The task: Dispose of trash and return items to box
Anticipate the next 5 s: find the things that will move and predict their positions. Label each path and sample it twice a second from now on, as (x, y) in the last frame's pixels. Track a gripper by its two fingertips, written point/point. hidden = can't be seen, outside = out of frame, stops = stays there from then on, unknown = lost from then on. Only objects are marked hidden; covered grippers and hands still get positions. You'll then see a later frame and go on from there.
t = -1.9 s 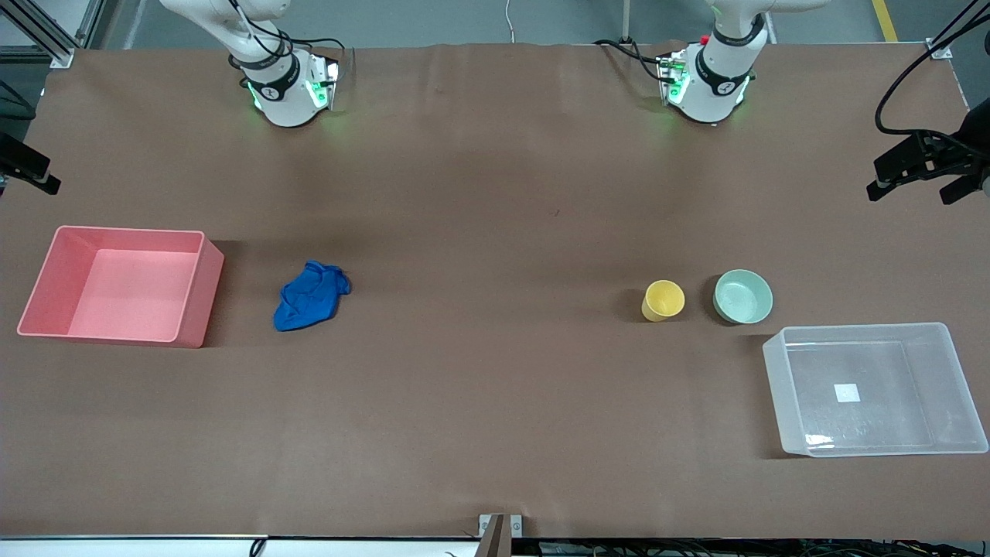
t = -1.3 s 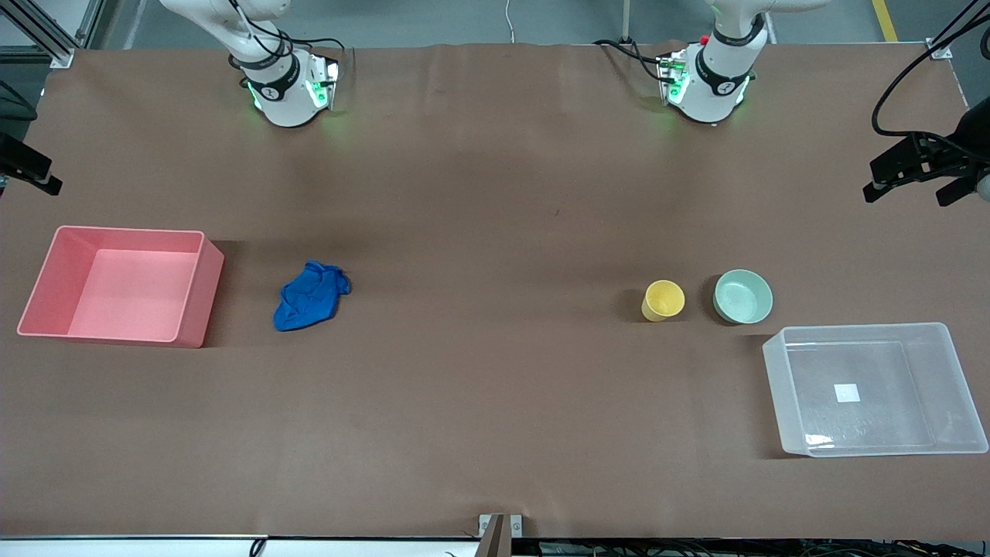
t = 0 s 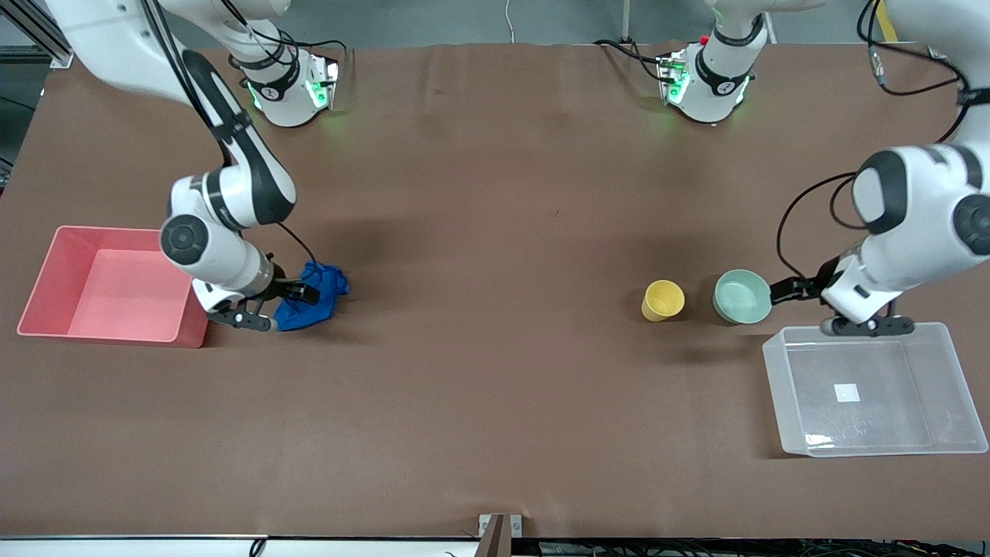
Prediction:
blue cloth: (311, 296) (313, 296) (315, 296) (252, 286) (180, 281) (138, 290) (154, 294) stops
mint green bowl: (742, 297) (742, 297) (742, 297) (738, 301) (736, 306) (768, 325) (820, 350) (838, 377) (842, 388) (846, 392) (847, 394)
robot's left gripper: (774, 300)/(819, 300) (746, 296)/(785, 295) (737, 294)/(773, 294) (740, 304)/(767, 304) (755, 311)/(757, 311) (781, 312)/(783, 312) (855, 354)/(858, 355) (861, 392)/(863, 392) (869, 396)/(871, 396) (867, 399)/(889, 403) (886, 391)/(941, 402)
robot's right gripper: (273, 292)/(312, 300) (291, 298)/(324, 304) (303, 299)/(310, 301) (277, 291)/(285, 293) (151, 281)/(160, 282) (101, 297)/(110, 296) (123, 292)/(145, 289) (54, 281)/(106, 281) (17, 234)/(75, 241) outside/(14, 171) outside/(24, 181)

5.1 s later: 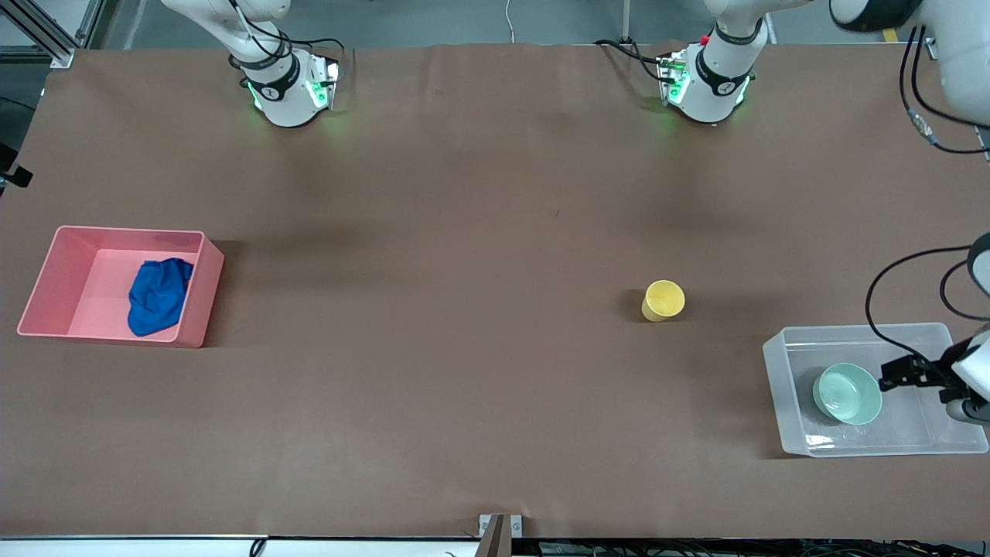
yellow cup: (664, 300) (664, 300) (664, 300) (664, 300) (664, 300) (664, 301) (676, 311) (755, 347) (822, 376) (850, 388) (853, 392)
robot's left gripper: (883, 387)/(938, 397) (782, 318)/(832, 326) (718, 289)/(763, 296) (676, 294)/(717, 301) (664, 296)/(701, 303) (672, 306)/(680, 308) (680, 314)/(682, 315) (744, 343)/(746, 343) (848, 389)/(850, 389) (869, 394)/(870, 394) (869, 395)/(873, 396)

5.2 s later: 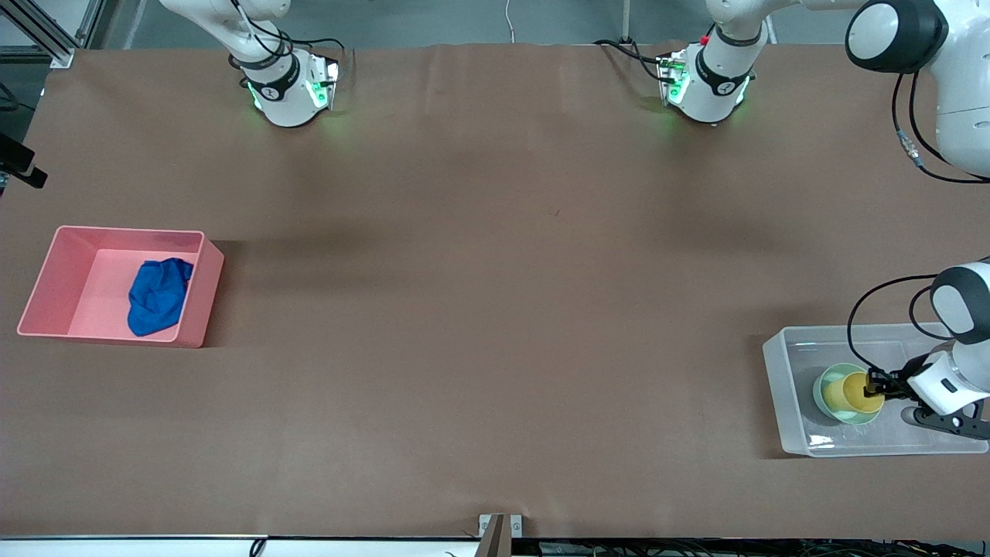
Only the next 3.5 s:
robot's left gripper: (867, 393)/(881, 396) (870, 399)/(919, 408) (850, 374)/(904, 386) (836, 317)/(898, 329) (860, 247)/(931, 258) (859, 211)/(932, 220) (853, 201)/(923, 208) (842, 205)/(911, 209)

